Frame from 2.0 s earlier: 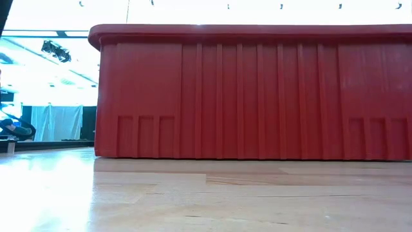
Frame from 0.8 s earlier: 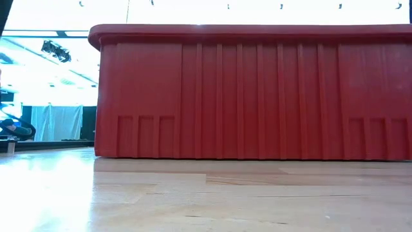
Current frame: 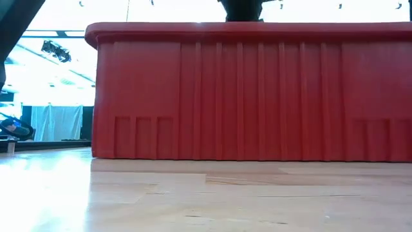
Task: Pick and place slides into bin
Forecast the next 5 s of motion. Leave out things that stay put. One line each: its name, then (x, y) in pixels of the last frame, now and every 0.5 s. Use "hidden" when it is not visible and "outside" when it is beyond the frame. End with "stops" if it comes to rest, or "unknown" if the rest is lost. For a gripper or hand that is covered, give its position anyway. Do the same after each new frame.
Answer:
red plastic bin: (256, 92) (252, 82) stops

